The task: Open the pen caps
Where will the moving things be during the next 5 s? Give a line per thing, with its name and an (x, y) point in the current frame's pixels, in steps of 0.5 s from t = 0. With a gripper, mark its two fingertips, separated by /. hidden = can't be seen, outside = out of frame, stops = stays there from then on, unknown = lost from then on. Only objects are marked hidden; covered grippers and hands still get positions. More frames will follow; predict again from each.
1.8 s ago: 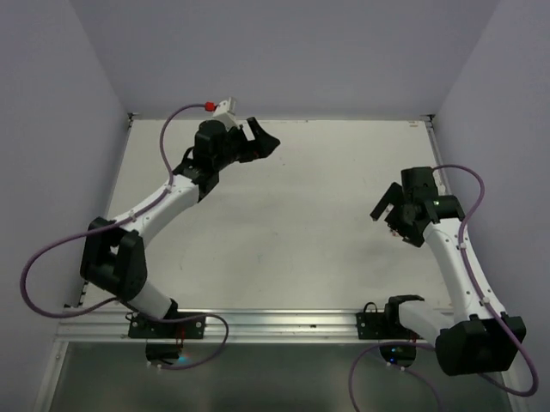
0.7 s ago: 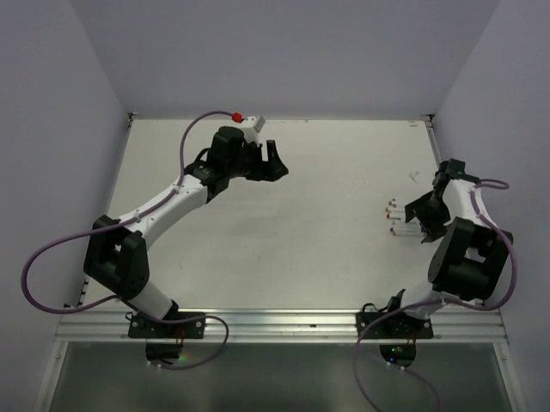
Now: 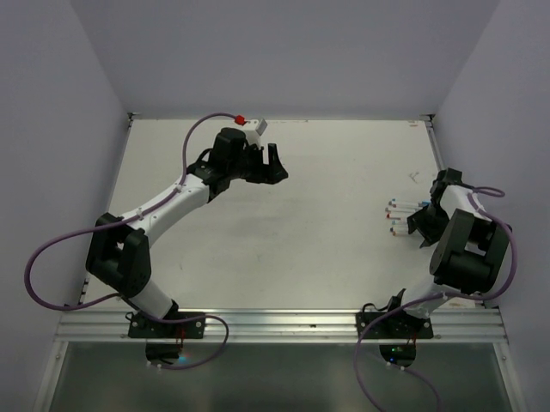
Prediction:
white pen with orange end: (412, 234) (412, 234) (415, 240) (420, 239) (412, 227) (362, 236) (311, 244) (301, 238) (299, 236) stops
orange pen cap: hidden hidden hidden hidden hidden hidden (299, 225) (293, 218) (289, 217) stops
robot's left gripper: (267, 172)/(287, 175) (267, 172)/(287, 175) (267, 173)/(287, 176) (265, 182)/(285, 185) (267, 182)/(287, 184) (270, 195)/(283, 191) (272, 205)/(279, 202) (283, 212)/(289, 210) (288, 215)/(294, 213) (292, 211)/(294, 211) (292, 212)/(294, 211)
robot's right gripper: (412, 233)/(422, 246) (412, 232)/(422, 245) (413, 237)/(419, 245) (417, 247)/(419, 249) (415, 217)/(417, 219) (336, 224)/(339, 224) (308, 242)/(309, 241) (299, 235)/(301, 234) (296, 233)/(297, 232) stops

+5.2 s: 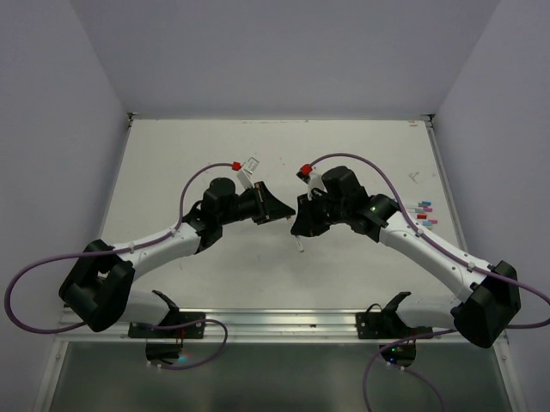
white pen with orange end: (295, 233) (294, 232) (289, 230) (284, 225) (279, 223) (282, 236) (293, 265) (279, 246) (273, 234) (275, 230) (273, 228)
orange pen cap: (287, 215) (286, 213) (281, 212) (275, 207) (269, 206) (270, 219) (280, 249) (265, 228) (260, 216) (261, 212) (261, 211)
robot's left gripper: (293, 211)/(294, 211) (292, 209)/(293, 208) (288, 205)/(289, 204) (277, 200)/(278, 199) (272, 199)/(273, 198) (249, 174)/(250, 173) (233, 163)/(239, 157) (256, 197)/(263, 195) (258, 203)/(262, 200) (258, 204)/(262, 200) (263, 208)/(265, 205)
robot's right gripper: (292, 231)/(294, 230) (289, 230)/(292, 228) (285, 230)/(286, 229) (279, 224)/(280, 223) (274, 225)/(275, 224) (276, 246)/(278, 245) (289, 265)/(291, 264) (270, 240)/(272, 239) (269, 232)/(271, 231) (270, 229)/(272, 228) (266, 226)/(268, 225)

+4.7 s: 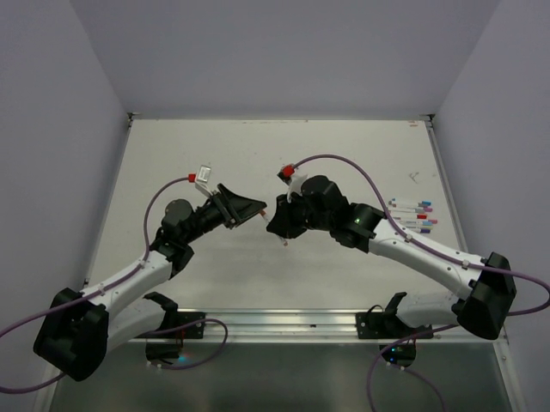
white pen with orange end: (274, 229) (272, 227) (274, 220) (284, 234) (290, 250) (295, 249) stops
orange pen cap: (262, 211) (260, 210) (264, 201) hidden hidden hidden hidden hidden (215, 221) stops
robot's left gripper: (260, 207)/(265, 203) (263, 207)/(265, 205) (263, 201)/(263, 200) (245, 167)/(245, 167) (254, 192)/(255, 191) (232, 216)/(234, 215) (215, 223)/(216, 223) (210, 223)/(217, 220) (207, 222)/(220, 218) (205, 194)/(223, 187) (246, 174)/(262, 169)
robot's right gripper: (269, 227)/(271, 226) (266, 225)/(267, 224) (265, 222)/(267, 221) (285, 247)/(287, 245) (287, 252)/(289, 251) (292, 249)/(294, 248) (296, 251)/(298, 251) (293, 251)/(297, 249) (291, 252)/(298, 249) (305, 214)/(325, 213) (389, 195)/(403, 207)

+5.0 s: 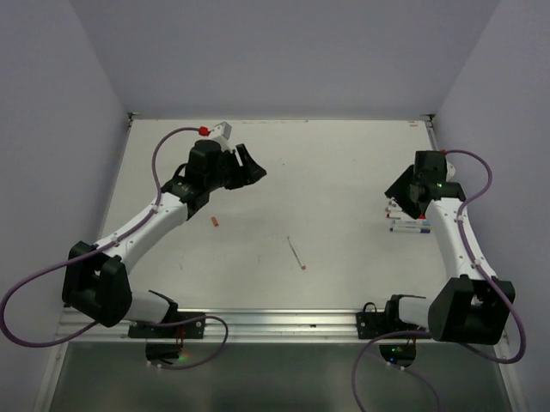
white pen with dark blue end: (408, 230) (408, 230) (408, 230) (408, 230) (409, 231) (412, 235) (389, 223) (353, 217) (323, 223) (303, 225) (298, 221)
dark blue pen cap: (425, 231) (425, 231) hidden hidden hidden hidden hidden (347, 199) (319, 204) (295, 206) (291, 203)
robot's left gripper: (248, 175)/(264, 171) (250, 193)/(265, 191) (249, 197)/(264, 194) (250, 197)/(265, 194) (250, 196)/(265, 194) (249, 198)/(264, 196) (253, 200)/(267, 198) (282, 186)/(291, 183) (286, 195)/(290, 192) (287, 200)/(291, 198) (290, 200)/(295, 198)
robot's right gripper: (389, 196)/(402, 208) (396, 207)/(405, 217) (403, 223)/(410, 233) (402, 226)/(409, 236) (401, 227)/(408, 237) (406, 235)/(407, 236) (418, 230)/(418, 230) (351, 221)/(351, 221) (316, 240)/(317, 240) (303, 230)/(304, 229) (296, 225)/(296, 225)

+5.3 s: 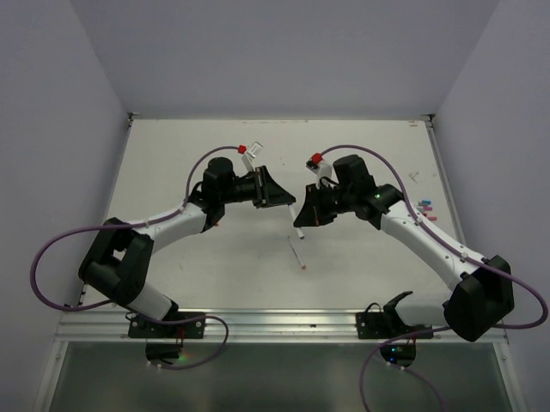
white pen with dark blue end: (296, 219) (294, 218) (293, 213) (297, 219) (303, 232) (301, 241) (300, 245) (298, 245) (294, 246) (292, 247) (292, 250)
dark blue pen cap: (290, 201) hidden hidden hidden hidden hidden hidden hidden hidden (223, 218) (223, 218)
robot's left gripper: (293, 200)/(295, 199) (294, 198)/(294, 198) (292, 195)/(292, 195) (275, 167)/(276, 167) (248, 188)/(249, 188) (238, 202)/(239, 202) (233, 211)/(234, 211) (224, 218)/(225, 218) (220, 219)/(226, 217) (218, 219)/(225, 216) (219, 185)/(228, 182)
robot's right gripper: (296, 223)/(296, 223) (291, 222)/(298, 220) (288, 218)/(289, 218) (306, 222)/(308, 221) (303, 235)/(305, 234) (302, 243)/(304, 242) (300, 248)/(303, 247) (298, 247)/(300, 246) (295, 248)/(297, 246) stops

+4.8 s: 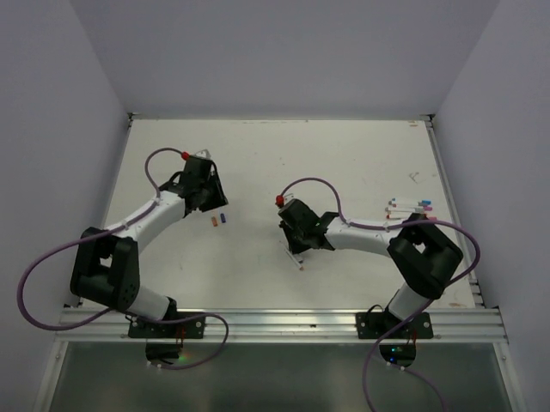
robot's left gripper: (218, 204)/(226, 202) (221, 184)/(229, 182) (223, 186)/(232, 183) (246, 193)/(254, 192) (248, 195)/(257, 193) (249, 195)/(257, 193) (251, 195)/(259, 194) stops
robot's right gripper: (291, 248)/(294, 247) (292, 255)/(295, 253) (292, 259)/(303, 255) (367, 200)/(387, 210) (405, 223)/(414, 233) stops

